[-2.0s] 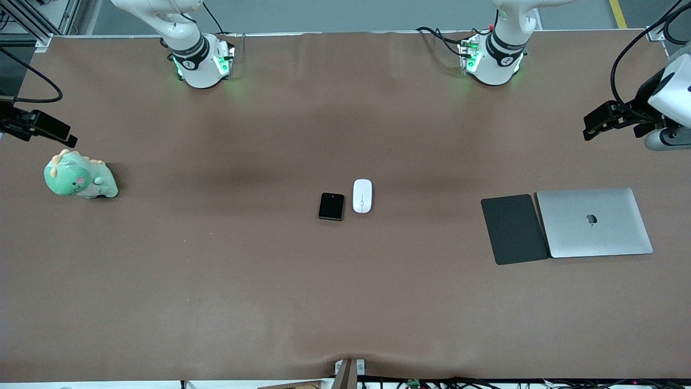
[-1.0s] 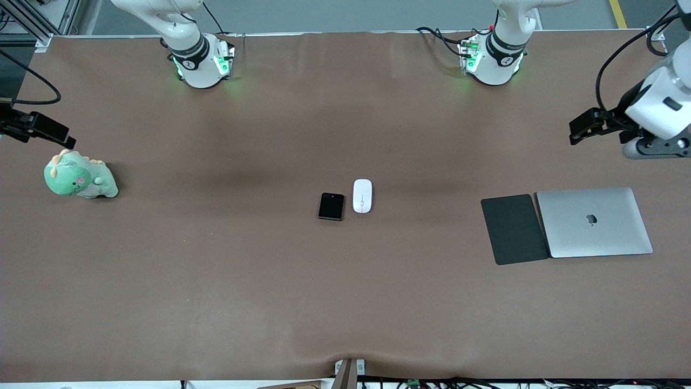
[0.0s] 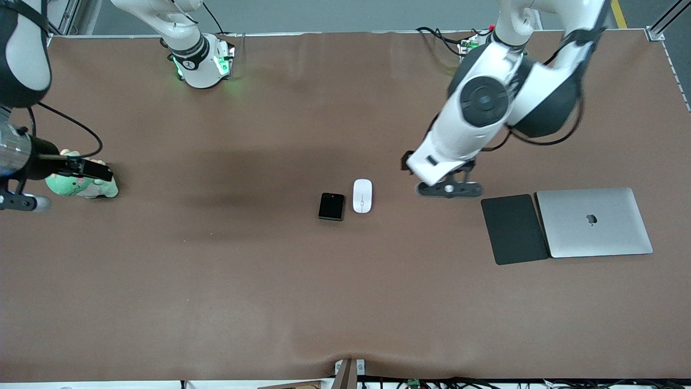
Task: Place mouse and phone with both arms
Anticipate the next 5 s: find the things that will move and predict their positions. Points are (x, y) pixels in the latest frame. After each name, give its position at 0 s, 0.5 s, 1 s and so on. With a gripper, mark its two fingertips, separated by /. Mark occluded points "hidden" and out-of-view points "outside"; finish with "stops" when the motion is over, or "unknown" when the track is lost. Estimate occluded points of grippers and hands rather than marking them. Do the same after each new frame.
white computer mouse: (363, 196) hidden hidden hidden hidden hidden hidden hidden hidden (480, 229) (514, 233)
robot's left gripper: (416, 171)/(452, 171) (375, 186)/(407, 187) (357, 197)/(386, 197) (349, 197)/(377, 196) (349, 200)/(374, 199) (350, 199)/(372, 198) (352, 200)/(370, 199) (354, 207)/(372, 206) (396, 225)/(416, 224) (463, 234)/(484, 233) (508, 239)/(529, 238)
robot's right gripper: (71, 172)/(109, 176) (81, 188)/(118, 192) (107, 191)/(144, 192) (155, 201)/(189, 203) (157, 205)/(191, 208) (180, 236)/(211, 239) (208, 243)/(238, 246) (242, 239)/(272, 244) (274, 226)/(303, 229) (310, 218)/(338, 217) (316, 218)/(343, 217)

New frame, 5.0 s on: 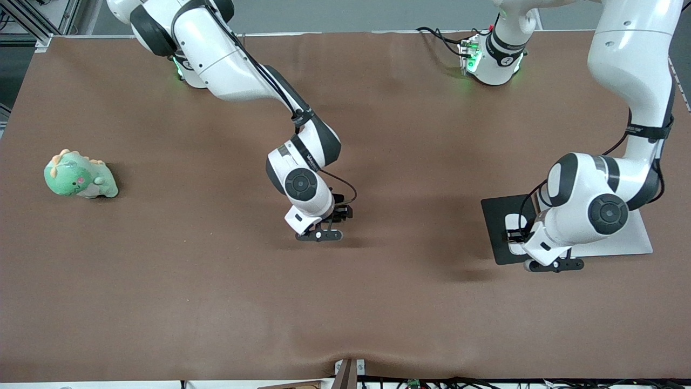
small black phone: (331, 206) (331, 206) (331, 206) (331, 206) (331, 206) (289, 218) (230, 233) (172, 248) (121, 238) (127, 214) (124, 208)
robot's left gripper: (507, 239)/(527, 238) (508, 237)/(527, 235) (512, 238)/(530, 236) (510, 238)/(528, 236) (508, 238)/(526, 235) (507, 238)/(527, 235) (505, 240)/(532, 236) (526, 247)/(557, 245) (581, 232)/(620, 231) (600, 171)/(647, 170) (595, 128)/(644, 126)
robot's right gripper: (316, 217)/(344, 217) (318, 217)/(346, 216) (317, 215)/(344, 215) (319, 209)/(347, 211) (322, 209)/(345, 211) (320, 212)/(342, 214) (262, 233)/(287, 239) (156, 254)/(182, 256) (110, 242)/(134, 243) (116, 218)/(137, 218) (116, 212)/(136, 212)

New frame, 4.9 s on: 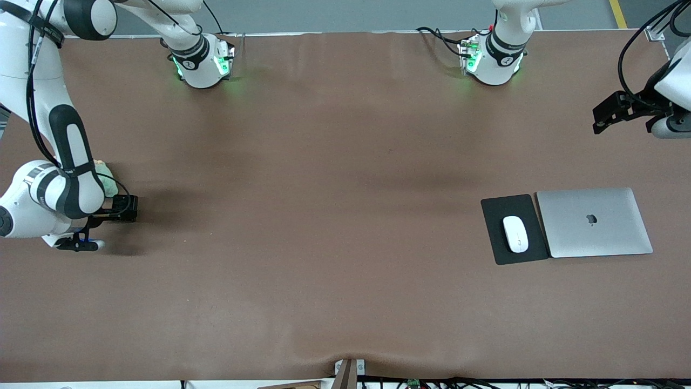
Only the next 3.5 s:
robot's left gripper: (595, 132)/(645, 130) (585, 121)/(634, 120) (583, 122)/(631, 121) (580, 123)/(626, 121) (584, 124)/(630, 122) (585, 124)/(631, 122) (589, 123)/(635, 121) (590, 124)/(637, 122)
robot's right gripper: (114, 213)/(134, 213) (114, 211)/(138, 212) (100, 231)/(130, 228) (88, 213)/(123, 211) (42, 167)/(81, 166) (43, 135)/(85, 134) (38, 122)/(80, 123) (31, 120)/(73, 123)

